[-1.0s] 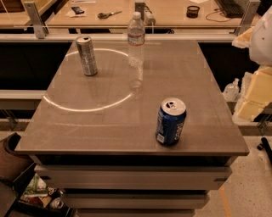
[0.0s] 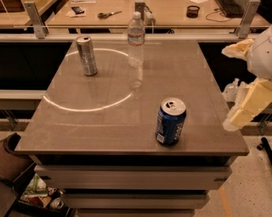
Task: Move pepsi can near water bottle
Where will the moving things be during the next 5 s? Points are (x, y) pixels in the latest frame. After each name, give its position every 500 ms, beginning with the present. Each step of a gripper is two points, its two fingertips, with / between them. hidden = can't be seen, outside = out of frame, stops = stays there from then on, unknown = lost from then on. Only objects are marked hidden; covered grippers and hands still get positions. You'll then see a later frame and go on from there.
robot gripper: (223, 51)/(226, 127) (208, 61)/(211, 134) (191, 70)/(195, 138) (182, 79)/(188, 142) (184, 84)/(192, 147) (185, 87)/(194, 151) (181, 84)/(190, 151) (176, 85)/(185, 152) (169, 90)/(178, 153) (163, 95)/(168, 143) (160, 101)/(163, 134)

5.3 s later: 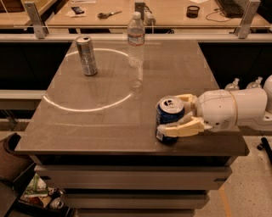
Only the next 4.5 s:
blue pepsi can: (170, 120) (169, 115) (170, 99) (176, 75) (179, 56) (179, 50) (178, 50) (174, 53) (168, 54) (163, 54)
robot gripper: (158, 104)/(159, 129) (158, 100)/(159, 124) (161, 85)/(161, 105) (167, 63)/(166, 79) (170, 44)/(168, 57) (170, 38)/(168, 51) (169, 39)/(167, 50) (166, 43)/(164, 53) (160, 44)/(158, 54) (155, 44)/(153, 54)

